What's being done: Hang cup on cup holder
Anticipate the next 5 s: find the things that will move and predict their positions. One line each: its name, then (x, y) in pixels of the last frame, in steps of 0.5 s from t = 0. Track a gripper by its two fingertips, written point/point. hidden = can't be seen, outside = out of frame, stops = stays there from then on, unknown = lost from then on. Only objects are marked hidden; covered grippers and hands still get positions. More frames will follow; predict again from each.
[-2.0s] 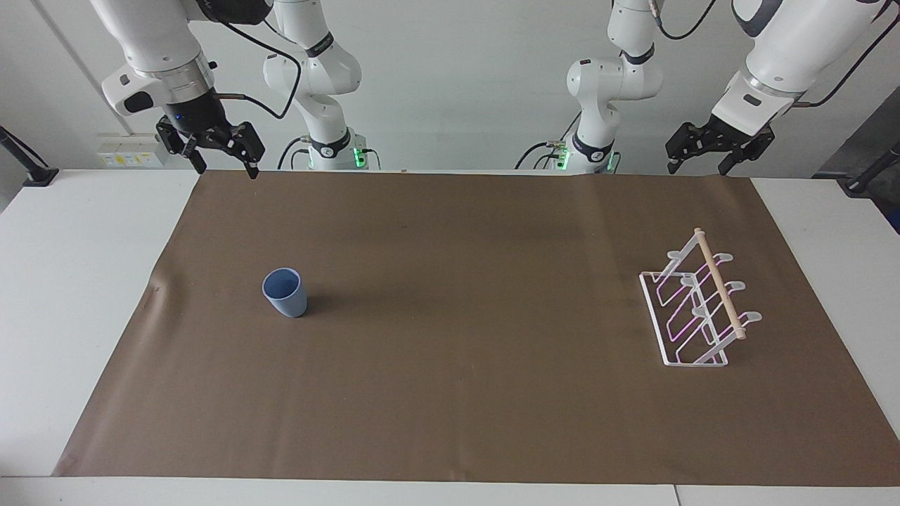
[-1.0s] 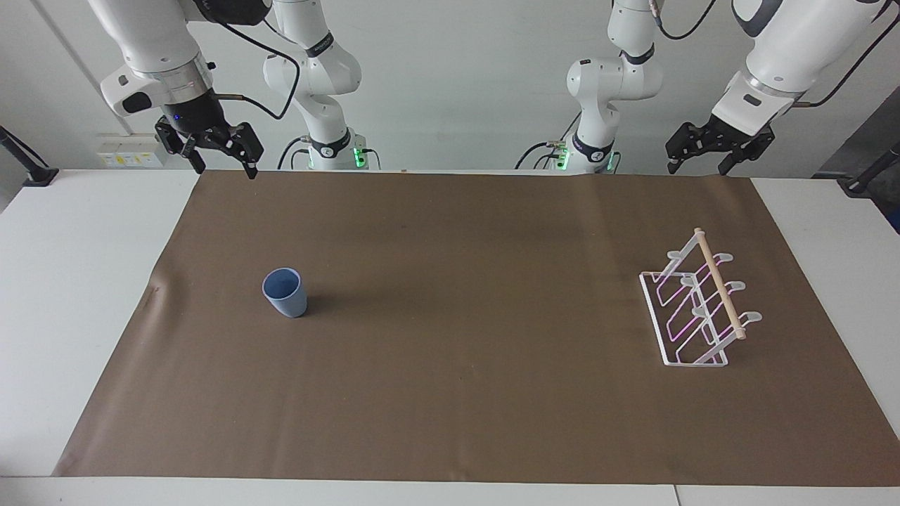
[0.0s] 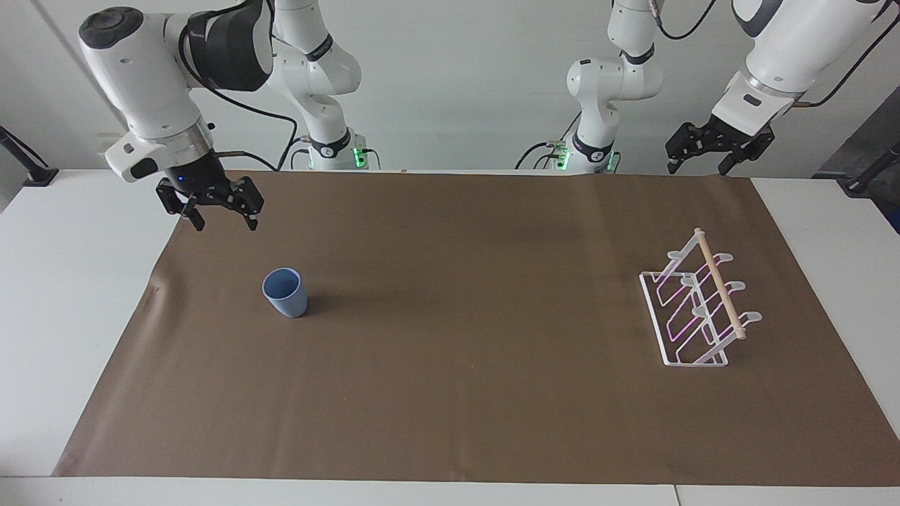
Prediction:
blue cup: (285, 292) (285, 292) (285, 292) (285, 292) (285, 292) (288, 292) (323, 287) (362, 254) (401, 209) (428, 174) (455, 169)
robot's left gripper: (675, 169)/(722, 169) (675, 169)/(722, 169) (675, 169)/(722, 169) (675, 169)/(722, 169) (675, 169)/(722, 169) (674, 169)/(722, 169) (679, 172)/(727, 172) (675, 183)/(724, 184) (653, 182)/(694, 180) (613, 203)/(636, 185) (584, 215)/(579, 179)
robot's right gripper: (203, 227)/(252, 226) (223, 283)/(269, 276) (237, 295)/(280, 287) (238, 298)/(280, 287) (255, 297)/(272, 293) (268, 294)/(270, 294) (303, 288)/(306, 288) (340, 260)/(342, 258) (383, 214)/(384, 212) (407, 185)/(408, 183) (438, 180)/(439, 179)

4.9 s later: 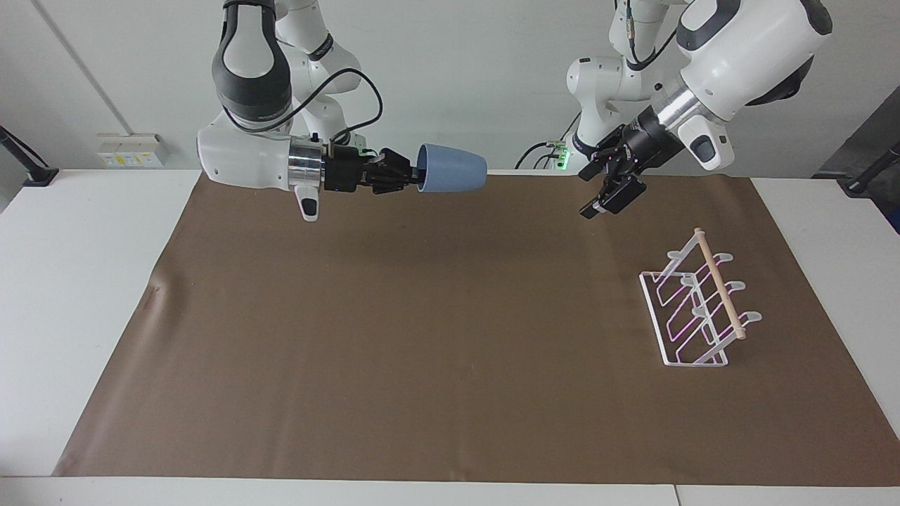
blue cup: (451, 169) (484, 174) (489, 176) (489, 176) (489, 176) (489, 176) (488, 177) (486, 175) (493, 179) (511, 189) (558, 213)
robot's left gripper: (586, 214)/(583, 179) (556, 212)/(543, 170) (530, 200)/(514, 157) (514, 199)/(498, 158) (516, 201)/(498, 160) (508, 200)/(491, 160) (504, 201)/(489, 168) (503, 197)/(488, 165) (510, 201)/(495, 171) (524, 211)/(515, 184) (574, 233)/(568, 208)
robot's right gripper: (432, 179)/(433, 178) (462, 182)/(463, 181) (468, 184)/(469, 183) (468, 184)/(469, 183) (468, 184)/(469, 183) (468, 184)/(469, 183) (466, 185)/(467, 184) (466, 185)/(468, 182) (462, 187)/(469, 179) (428, 196)/(445, 179) (391, 201)/(421, 184)

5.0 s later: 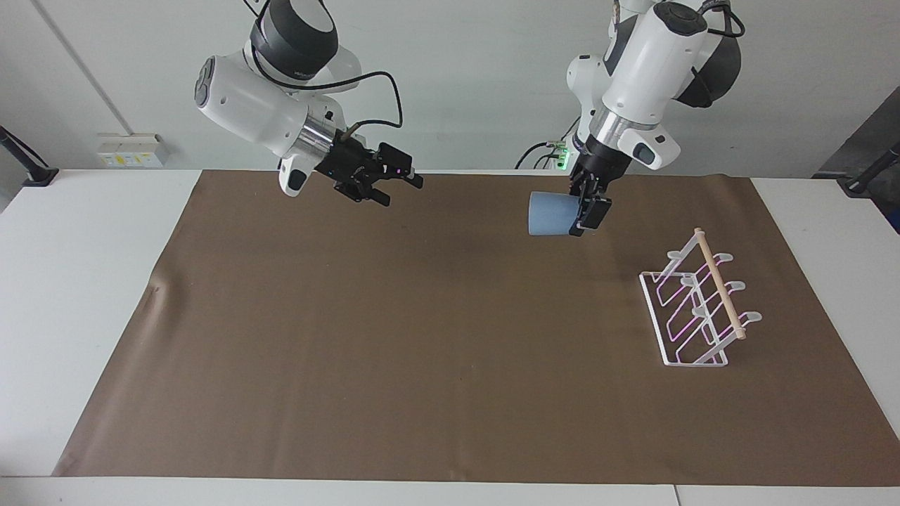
blue cup: (560, 214) (598, 232) (635, 251) (677, 284) (707, 291) (720, 299) (714, 304) (706, 305) (702, 307) (692, 316) (682, 323)
robot's left gripper: (576, 234)/(570, 209) (616, 249)/(612, 226) (653, 263)/(650, 241) (699, 297)/(697, 274) (732, 300)/(729, 277) (745, 310)/(742, 286) (737, 315)/(736, 291) (726, 316)/(727, 292) (723, 316)/(725, 293) stops
robot's right gripper: (390, 201)/(420, 185) (334, 226)/(377, 215) (284, 223)/(335, 217) (236, 195)/(290, 194) (202, 174)/(253, 177) (197, 170)/(249, 173) (202, 178)/(252, 181) (199, 168)/(249, 171) (200, 172)/(250, 175) (195, 178)/(247, 179) (187, 182)/(237, 186)

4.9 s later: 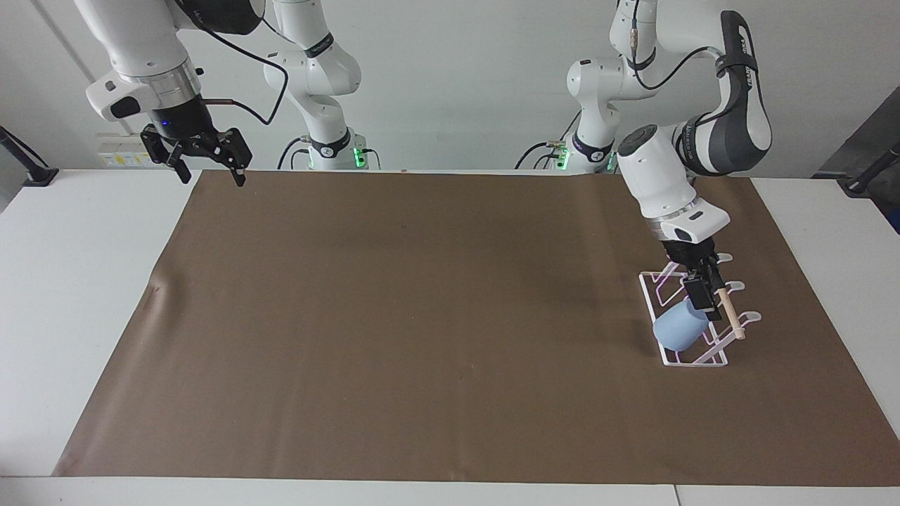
robot's left gripper: (720, 317)/(723, 288) (713, 307)/(702, 280) (695, 277)/(675, 250) (666, 247)/(660, 217) (659, 239)/(673, 212) (677, 227)/(712, 210) (696, 194)/(744, 190) (694, 187)/(744, 188) (691, 182)/(741, 184) (691, 180)/(742, 183) (699, 176)/(750, 178)

